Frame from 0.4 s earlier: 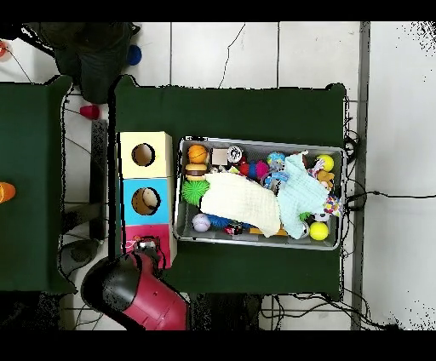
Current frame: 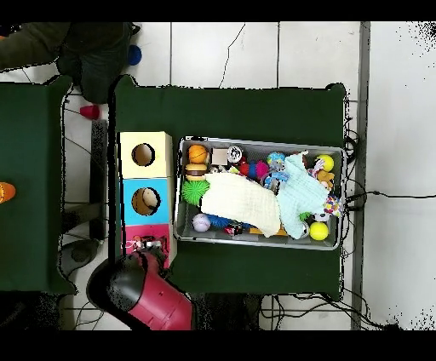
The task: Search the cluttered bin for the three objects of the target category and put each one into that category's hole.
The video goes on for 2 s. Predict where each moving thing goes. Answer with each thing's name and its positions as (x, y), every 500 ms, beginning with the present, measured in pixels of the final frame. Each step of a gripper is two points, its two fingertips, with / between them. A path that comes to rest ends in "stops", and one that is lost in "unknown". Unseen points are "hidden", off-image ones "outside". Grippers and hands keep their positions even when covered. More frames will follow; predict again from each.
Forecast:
robot gripper: (134, 243)/(162, 243) (140, 236)/(155, 236) (129, 240)/(144, 240) stops

